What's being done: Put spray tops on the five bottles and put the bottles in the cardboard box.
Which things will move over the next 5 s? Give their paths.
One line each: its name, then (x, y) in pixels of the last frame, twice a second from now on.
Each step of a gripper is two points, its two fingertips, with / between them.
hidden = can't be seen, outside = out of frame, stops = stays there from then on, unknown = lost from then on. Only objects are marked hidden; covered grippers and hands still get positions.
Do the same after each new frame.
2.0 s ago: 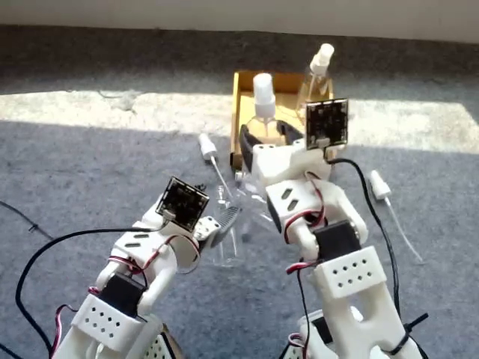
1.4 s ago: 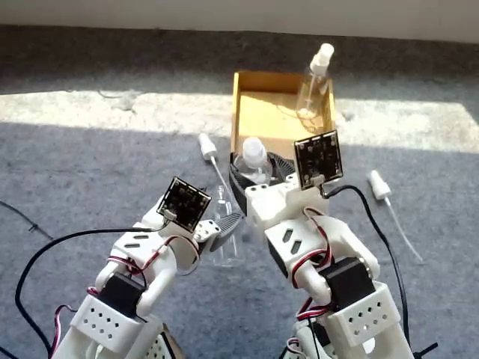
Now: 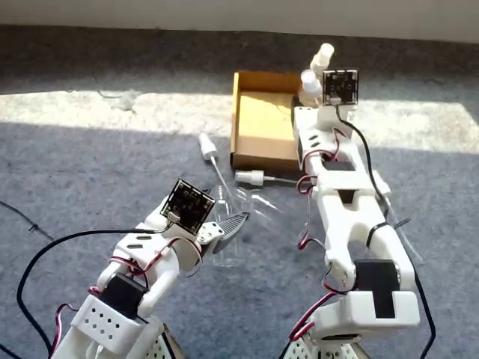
clear bottle with white spray top: (305, 108) (314, 107) (314, 107) (315, 108) stops
left gripper: (210, 189)/(249, 214) (210, 189)/(249, 214) (210, 189)/(249, 214) (210, 189)/(249, 214) (210, 189)/(249, 214) (210, 189)/(249, 214) (206, 189)/(245, 211) (138, 165)/(178, 173) (117, 159)/(157, 162) (111, 159)/(152, 160) (105, 159)/(146, 158)
right gripper: (294, 97)/(326, 95) (304, 92)/(335, 92) (305, 93)/(335, 93) (305, 91)/(339, 92) (305, 88)/(343, 89) (307, 86)/(350, 87) (308, 82)/(353, 83) (254, 157)/(291, 142) (243, 188)/(277, 169) (246, 203)/(280, 184) (249, 218)/(282, 198)

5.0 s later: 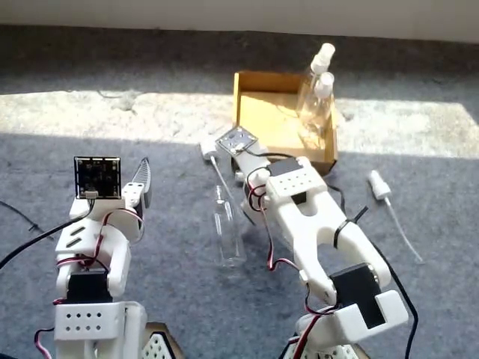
white spray top with tube: (391, 209) (391, 209) (391, 209) hidden hidden (335, 176) hidden (197, 239) stops
left gripper: (105, 159)/(146, 158) (107, 159)/(149, 158) (110, 159)/(151, 159) (110, 159)/(151, 159) (110, 159)/(151, 159) (99, 160)/(140, 158) (41, 185)/(75, 177) (18, 201)/(49, 192) (40, 207)/(74, 201) (78, 217)/(115, 218) (98, 224)/(134, 230)
right gripper: (249, 218)/(282, 198) (309, 200)/(342, 194) (368, 183)/(401, 189) (371, 182)/(394, 187) (362, 170)/(376, 173) (279, 146)/(294, 143) (197, 202)/(210, 195) (183, 206)/(204, 194) (215, 206)/(242, 189) (259, 227)/(289, 206) (259, 234)/(292, 213)

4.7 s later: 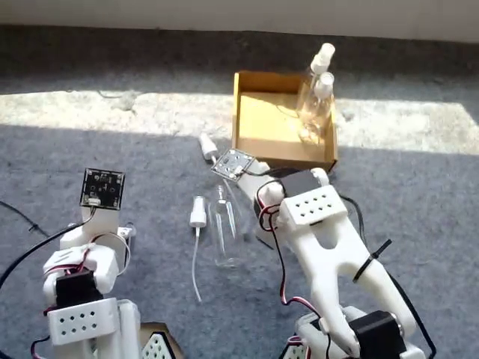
left gripper: (95, 221)/(132, 226) (100, 226)/(135, 233) (100, 226)/(135, 233) (100, 226)/(135, 233) (112, 206)/(148, 214) (139, 189)/(174, 198) (158, 190)/(189, 199) (176, 197)/(207, 209) (175, 194)/(207, 207) (178, 201)/(208, 212) (182, 208)/(210, 218)
right gripper: (267, 243)/(298, 221) (254, 227)/(287, 207) (254, 228)/(287, 206) (251, 224)/(279, 205) (259, 232)/(287, 213) (262, 233)/(292, 213) stops

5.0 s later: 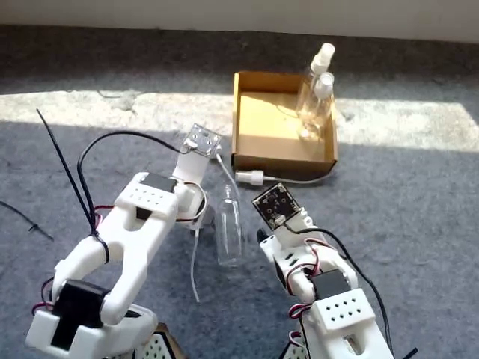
clear plastic bottle: hidden hidden hidden hidden (256, 209) (234, 205) (236, 203) (239, 206) stops
white spray top with tube: (196, 240) (191, 239) (185, 237) (155, 212) (129, 179) (151, 136) (182, 121) (194, 102) (197, 106) (202, 101) (208, 101)
left gripper: (182, 208)/(210, 218) (186, 208)/(207, 216) (191, 209)/(205, 215) (160, 179)/(174, 182) (128, 132)/(145, 135) (136, 100)/(166, 102) (162, 85)/(190, 83) (170, 67)/(202, 64) (175, 70)/(207, 70) (183, 63)/(215, 66) (191, 62)/(223, 66)
right gripper: (260, 230)/(291, 210) (260, 230)/(291, 210) (260, 230)/(291, 210) (260, 230)/(291, 210) (241, 212)/(273, 192) (207, 201)/(237, 181) (207, 199)/(242, 179) (210, 199)/(246, 181) stops

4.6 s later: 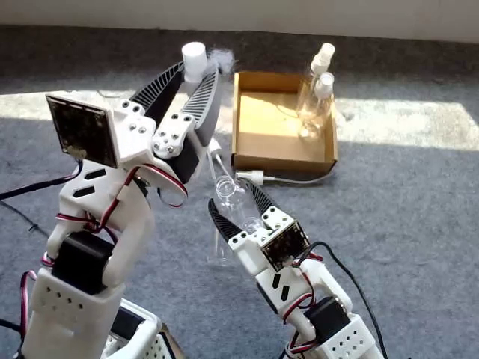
clear plastic bottle: (239, 206) (239, 206) (239, 206) (239, 206) (239, 206) (245, 203) (255, 200) stops
white spray top with tube: (203, 100) (209, 101) (215, 102) (218, 103) (219, 103) (230, 126) (247, 165) (249, 160) (249, 159) (249, 163) (250, 168)
left gripper: (184, 62)/(216, 65) (192, 62)/(225, 66) (200, 62)/(233, 67) (205, 62)/(237, 68) (207, 62)/(238, 68) (217, 91)/(247, 98) (233, 141)/(261, 149) (233, 131)/(267, 142) (233, 130)/(266, 142) (233, 136)/(265, 148) (223, 128)/(258, 140)
right gripper: (210, 199)/(246, 181) (210, 199)/(246, 181) (210, 199)/(246, 181) (210, 199)/(246, 181) (210, 199)/(246, 181) (218, 195)/(254, 178) (230, 189)/(266, 173) stops

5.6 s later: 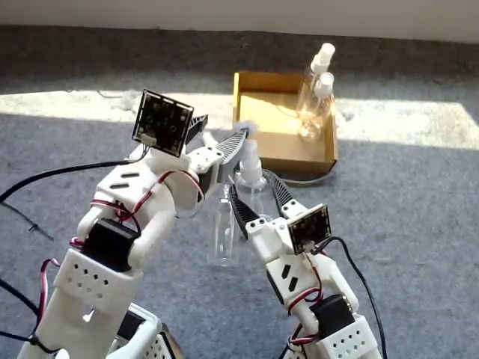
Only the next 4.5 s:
clear plastic bottle: (257, 199) (257, 199) (258, 200) (281, 182) (270, 150) (258, 169) (258, 186) (269, 165) (251, 102) (277, 95)
white spray top with tube: (252, 175) (252, 177) (249, 179) (278, 156) (272, 118) (260, 141) (261, 165) (270, 145) (248, 81) (275, 74)
left gripper: (207, 116)/(248, 128) (207, 117)/(245, 135) (192, 131)/(233, 147) (168, 157)/(207, 168) (200, 184)/(244, 205) (211, 192)/(257, 219) stops
right gripper: (232, 185)/(265, 170) (232, 185)/(265, 170) (231, 187)/(263, 169) (257, 165)/(293, 153) (247, 136)/(283, 128) (234, 157)/(272, 147) (233, 174)/(271, 161) (244, 146)/(281, 135) (229, 87)/(264, 77) (258, 87)/(292, 79)

